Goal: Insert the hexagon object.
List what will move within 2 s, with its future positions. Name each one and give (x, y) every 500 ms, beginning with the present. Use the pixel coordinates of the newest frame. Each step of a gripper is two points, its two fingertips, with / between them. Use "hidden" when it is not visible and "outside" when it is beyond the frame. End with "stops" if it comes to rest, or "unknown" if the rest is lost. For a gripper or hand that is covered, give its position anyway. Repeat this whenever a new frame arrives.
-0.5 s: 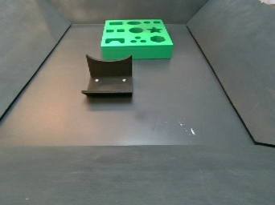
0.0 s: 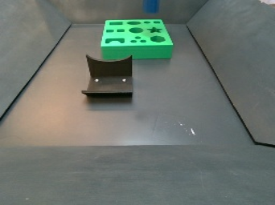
blue hexagonal peg: (152, 2) (156, 9) (159, 14) (160, 19) (159, 24)
robot gripper: outside outside (154, 0)/(170, 3) (153, 4)/(169, 7) (151, 13)/(168, 16)

